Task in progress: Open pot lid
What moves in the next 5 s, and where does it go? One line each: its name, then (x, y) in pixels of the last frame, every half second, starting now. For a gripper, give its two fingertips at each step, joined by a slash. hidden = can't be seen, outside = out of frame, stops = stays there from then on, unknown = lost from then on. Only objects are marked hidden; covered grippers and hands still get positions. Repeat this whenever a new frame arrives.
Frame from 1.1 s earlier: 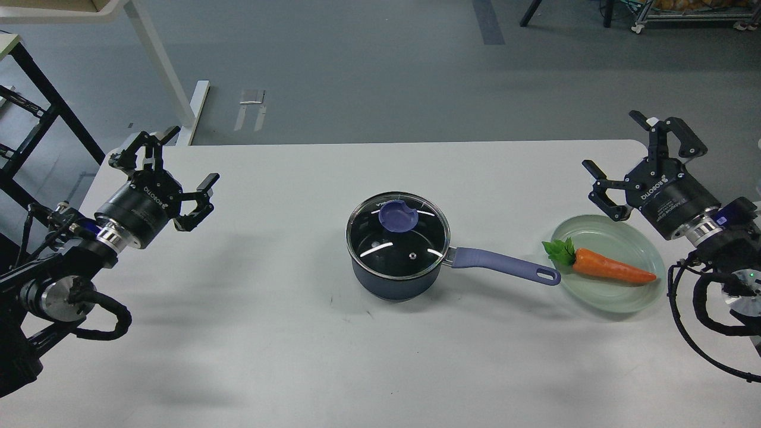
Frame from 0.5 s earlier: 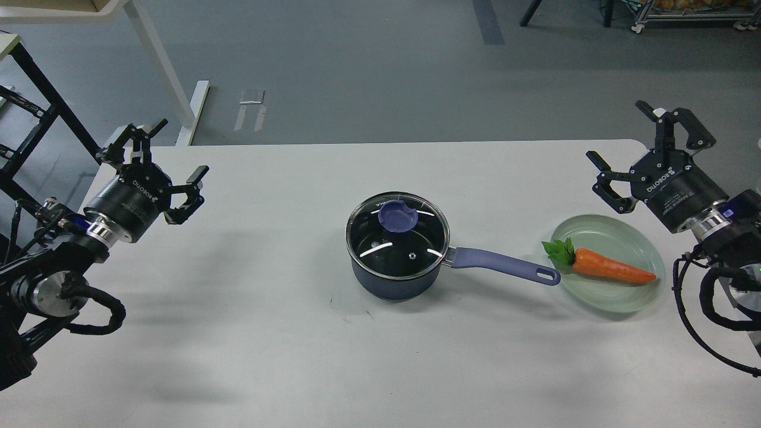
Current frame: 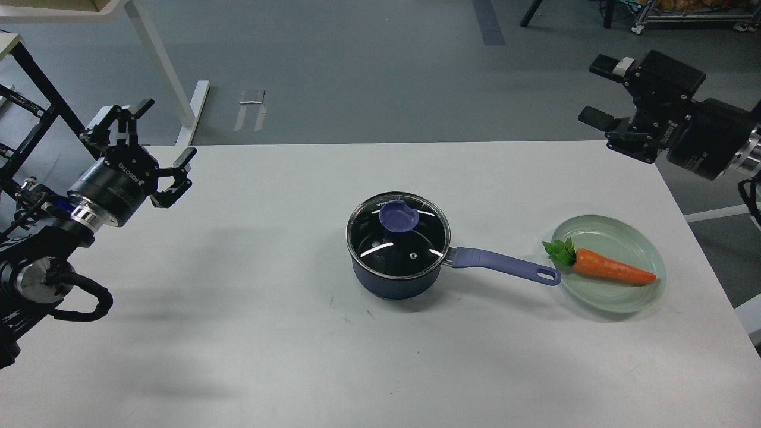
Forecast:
robot's left gripper: (146, 101)/(186, 146) (144, 83)/(185, 130) (153, 81)/(193, 129) (155, 80)/(194, 128) (170, 82)/(205, 130) (223, 79)/(240, 127) (395, 147)/(367, 139) (455, 227)/(436, 179) (427, 224)/(408, 180) (422, 233)/(402, 192) (421, 219)/(414, 205)
robot's right gripper: (591, 66)/(581, 112) (514, 216)/(542, 195) (498, 264)/(518, 227) (500, 288)/(515, 256) (499, 286)/(507, 269) (502, 281)/(508, 270) (502, 281)/(508, 270) (506, 287)/(511, 276) stops

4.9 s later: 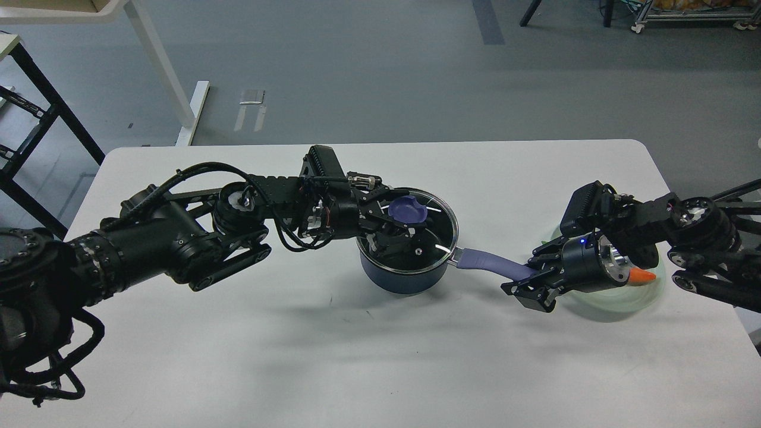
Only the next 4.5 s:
glass lid with blue knob: (408, 231) (390, 220) (280, 198) (207, 261) (190, 290) stops
robot's left gripper: (421, 221)/(412, 205) (421, 210)/(414, 196) (266, 181)/(256, 169) (208, 245)/(197, 234) (197, 285)/(177, 265) (201, 288)/(170, 256) (192, 140)/(161, 147) (148, 89)/(150, 134) (157, 68)/(169, 118) (179, 67)/(207, 116)
robot's right gripper: (505, 291)/(511, 279) (506, 291)/(511, 279) (506, 292)/(512, 279) (508, 291)/(514, 279) (510, 291)/(516, 279) (509, 291)/(516, 278) (509, 293)/(517, 278) (508, 297)/(527, 261) (498, 176)/(526, 161) (583, 47)/(566, 100)

